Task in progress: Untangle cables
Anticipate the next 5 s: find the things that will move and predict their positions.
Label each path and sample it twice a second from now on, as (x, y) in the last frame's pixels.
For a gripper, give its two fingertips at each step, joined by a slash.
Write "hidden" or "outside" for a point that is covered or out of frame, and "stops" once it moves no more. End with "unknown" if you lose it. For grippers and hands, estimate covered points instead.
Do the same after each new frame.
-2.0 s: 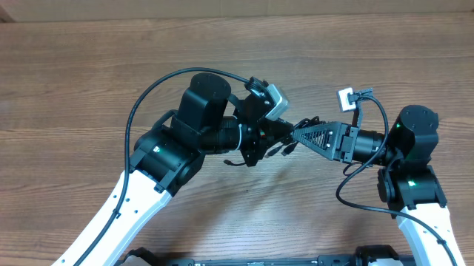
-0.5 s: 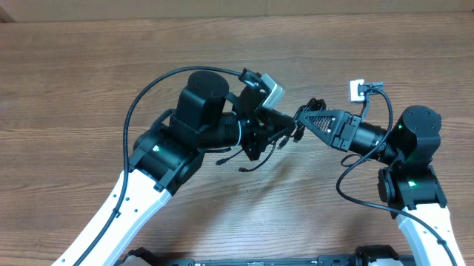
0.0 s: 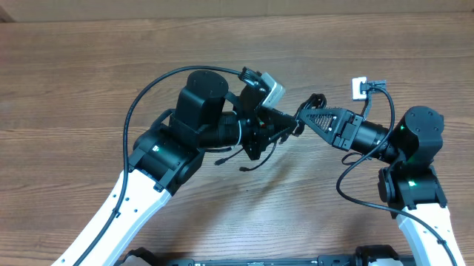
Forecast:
black tangled cable bundle: (287, 129) (289, 129) (289, 130) (285, 130) (289, 189) (298, 207) stops
robot's left gripper: (295, 123)/(295, 124) (286, 119)/(286, 120) (276, 119)/(276, 119) (265, 116)/(266, 117) (265, 118)/(265, 118) (265, 118)/(265, 119) (259, 123)/(263, 125) (241, 113)/(265, 127) (237, 104)/(270, 122) (227, 100)/(261, 114) (226, 100)/(261, 114)
robot's right gripper: (300, 114)/(300, 114) (298, 122)/(298, 122) (297, 131)/(297, 131) (296, 133)/(296, 133) (296, 134)/(296, 134) (296, 134)/(296, 134) (292, 127)/(294, 131) (306, 151)/(325, 163) (307, 189)/(333, 189) (285, 212)/(316, 208) (281, 218)/(317, 217)

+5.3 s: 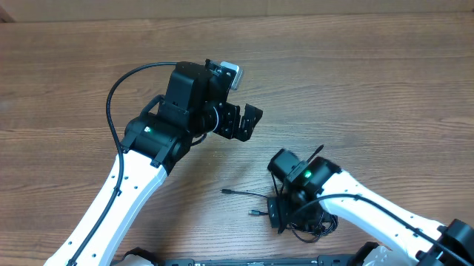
black tangled cable bundle: (298, 207) (298, 207) (294, 210) (292, 212) (293, 210) (293, 209) (293, 209) (293, 205) (293, 168) (287, 112) (280, 106)
robot's left gripper: (226, 100)/(261, 114) (223, 99)/(258, 112) (223, 99)/(258, 112) (222, 100)/(258, 112) (221, 103)/(256, 116) (218, 102)/(253, 114) (218, 100)/(253, 112) (218, 100)/(254, 112) (219, 104)/(254, 116) (227, 109)/(260, 122) (239, 102)/(271, 120)
robot's right gripper: (275, 223)/(310, 219) (274, 231)/(299, 226) (274, 218)/(276, 217) (288, 187)/(288, 187) (294, 165)/(316, 171) (282, 200)/(309, 200) (264, 228)/(289, 218) (274, 225)/(278, 224) (284, 158)/(284, 158) (279, 94)/(279, 94) (273, 89)/(273, 89)

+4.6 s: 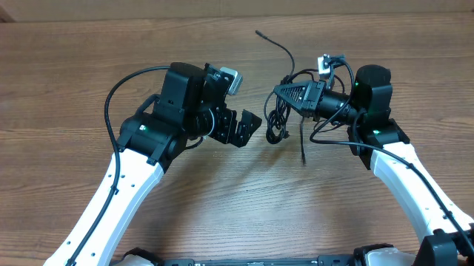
black tangled cable bundle: (284, 106) (278, 106) (273, 107) (263, 107) (237, 98) (219, 93) (215, 94) (213, 95) (209, 96) (207, 91) (205, 87)
robot's left gripper: (227, 108)/(260, 122) (246, 101)/(277, 120) (260, 110)/(273, 118) (266, 118)/(266, 118) (236, 94)/(236, 94) (220, 87)/(220, 86) (216, 86)/(216, 86) (216, 87)/(216, 86) (217, 82)/(217, 82) (218, 73)/(218, 72) (215, 79)/(215, 79)
robot's right gripper: (277, 91)/(277, 91) (268, 93)/(268, 93) (257, 99)/(257, 99) (258, 95)/(261, 100) (279, 88)/(286, 105) (255, 98)/(264, 111) (248, 107)/(251, 116) (240, 115)/(241, 119) (231, 123)/(232, 126) (222, 136)/(223, 137) (219, 127)/(225, 136)

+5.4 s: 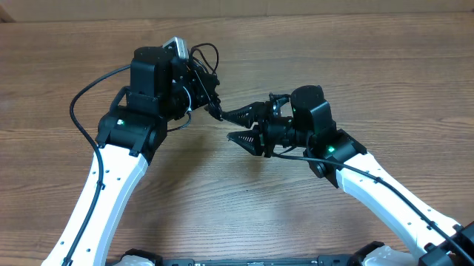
black tangled cable bundle: (203, 83) (212, 76) (220, 73) (227, 74) (237, 76) (240, 76) (245, 77) (252, 80) (253, 85) (240, 95) (227, 102)
robot's left gripper: (215, 79)/(215, 79) (230, 76)/(230, 76) (231, 77)/(232, 77) (237, 80)/(238, 80) (249, 82)/(249, 82) (249, 83)/(249, 83) (257, 88)/(257, 89) (256, 90)/(257, 90) (261, 93)/(262, 93) (219, 96)/(254, 93) (190, 111)/(227, 105)
robot's right gripper: (224, 118)/(228, 134) (224, 116)/(225, 132) (233, 109)/(234, 125) (234, 108)/(234, 124) (235, 110)/(235, 120) (235, 109)/(235, 121) (235, 112)/(235, 117) (236, 111)/(236, 119) (236, 116)/(236, 116) (240, 111)/(240, 111) (256, 100)/(259, 126)

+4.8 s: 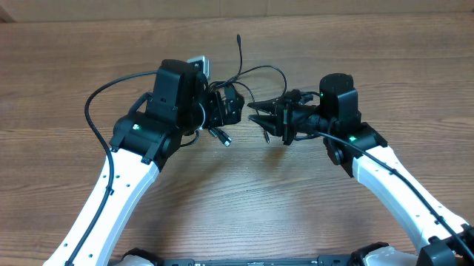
black tangled cable bundle: (227, 102) (227, 102) (227, 102) (227, 102) (227, 102) (227, 102) (227, 102) (227, 102) (227, 102) (232, 104) (241, 106)
robot's left gripper: (205, 106)/(241, 100) (190, 120)/(216, 115) (196, 131)/(210, 126) (195, 117)/(207, 111) (196, 121)/(208, 116) (197, 117)/(204, 114) (196, 116)/(204, 113) (201, 114)/(201, 113) (203, 119)/(203, 119) (220, 103)/(220, 103) (236, 106)/(236, 106)
robot's right gripper: (250, 107)/(250, 116) (264, 110)/(272, 136) (269, 117)/(281, 142) (270, 120)/(284, 145) (271, 119)/(285, 145) (271, 121)/(285, 147) (271, 121)/(286, 146) (272, 121)/(286, 147) (276, 136)/(284, 143) (258, 133)/(285, 144) (252, 122)/(273, 145)

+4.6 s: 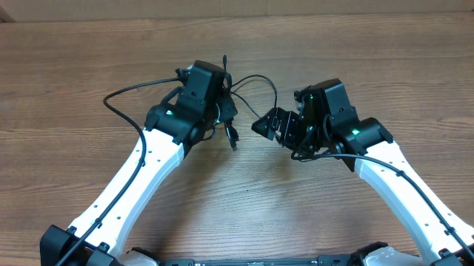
black tangled cable bundle: (233, 105) (243, 107) (249, 108) (249, 109) (254, 103) (264, 102) (251, 117) (237, 132) (233, 136) stops
robot's left gripper: (223, 104)/(223, 104) (238, 106)/(238, 106) (249, 104)/(249, 104) (247, 107)/(247, 107) (258, 98)/(258, 98) (266, 90)/(266, 89) (230, 125)/(230, 125) (218, 149)/(219, 149) (203, 164)/(220, 155) (198, 162)/(207, 157) (200, 164)/(210, 159)
robot's right gripper: (255, 128)/(281, 141) (252, 121)/(273, 145) (250, 124)/(272, 149) (250, 119)/(271, 144) (256, 121)/(277, 147) (252, 139)/(279, 161) (261, 147)/(290, 167) stops

